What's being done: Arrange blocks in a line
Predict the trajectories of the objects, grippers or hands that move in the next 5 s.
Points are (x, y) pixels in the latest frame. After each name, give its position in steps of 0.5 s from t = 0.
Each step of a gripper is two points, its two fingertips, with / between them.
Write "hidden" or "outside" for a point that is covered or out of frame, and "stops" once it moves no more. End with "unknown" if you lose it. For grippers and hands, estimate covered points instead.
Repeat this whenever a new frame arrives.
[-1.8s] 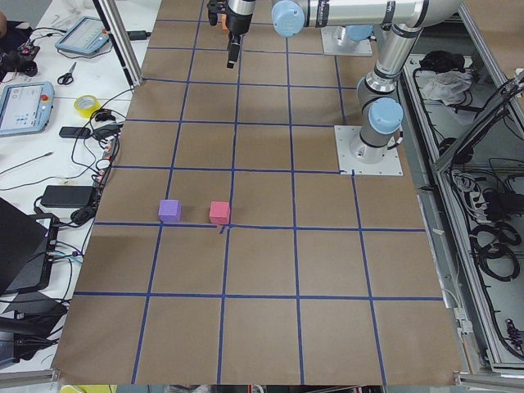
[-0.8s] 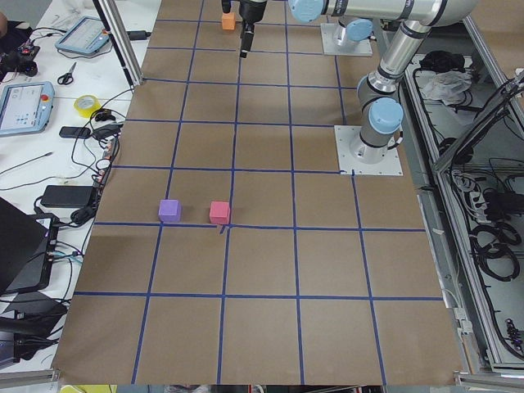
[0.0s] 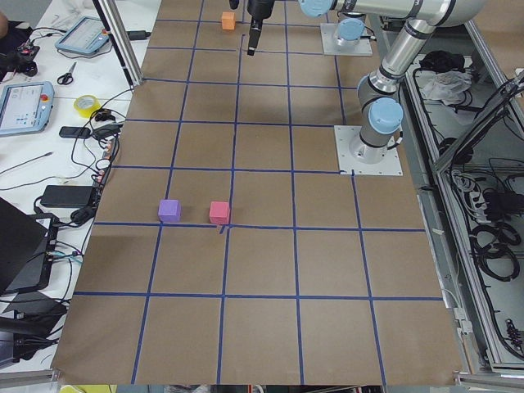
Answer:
orange block: (228, 20) (228, 20) (228, 20) (227, 20) (225, 19) (223, 19) (219, 39) (217, 64) (220, 72) (223, 78) (224, 82)
robot's right gripper: outside (226, 6)/outside (223, 19)/(224, 10) (226, 26)/(227, 17) (229, 26)/(229, 20) (224, 26)/(224, 20) (220, 45)/(221, 39) (218, 70)/(219, 63) (223, 83)/(224, 75) (226, 88)/(227, 80) (226, 87)/(226, 80)

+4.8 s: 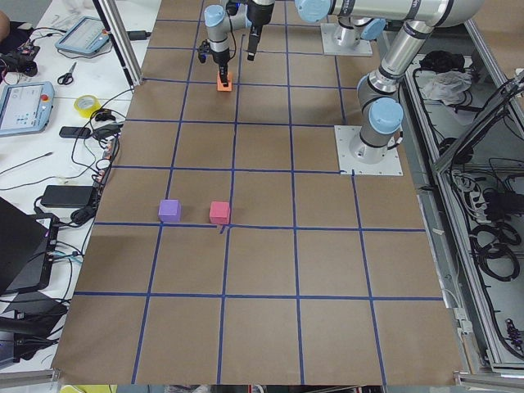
robot's left gripper: (250, 61)/(253, 45) (246, 60)/(250, 44) (238, 61)/(241, 44) (237, 53)/(240, 37) (236, 54)/(239, 39) (216, 62)/(219, 46) (214, 64)/(216, 49) (212, 76)/(214, 63) (212, 81)/(214, 68) (214, 82)/(217, 69) (220, 85)/(222, 73)
robot's right gripper: (226, 88)/(227, 80) (226, 88)/(226, 80) (226, 88)/(226, 79) (221, 77)/(223, 66) (225, 29)/(225, 18) outside outside outside outside stops

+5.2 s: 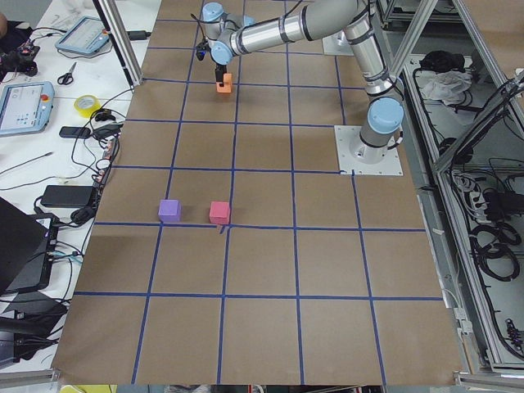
orange block: (224, 82) (217, 84) (210, 87) (203, 89) (199, 119) (195, 150) (191, 180) (194, 199) (195, 205) (196, 209) (196, 210)
robot's left gripper: (222, 87)/(224, 75) (225, 90)/(227, 78) (222, 86)/(223, 79) (207, 93)/(206, 86) (201, 118)/(200, 110) (197, 158)/(200, 149) (192, 185)/(195, 175) (194, 206)/(197, 195) (198, 211)/(200, 200) (199, 214)/(201, 203) (197, 216)/(199, 205)

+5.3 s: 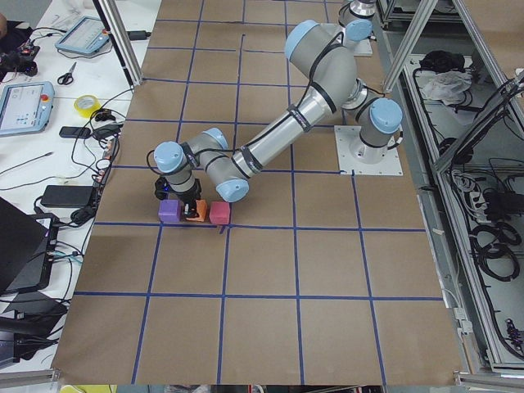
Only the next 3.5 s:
robot's left gripper: (197, 216)/(199, 205) (200, 215)/(202, 205) (199, 218)/(201, 207) (197, 220)/(200, 209) (190, 217)/(196, 196) (198, 180)/(203, 158) (223, 116)/(224, 96) (237, 62)/(236, 45)

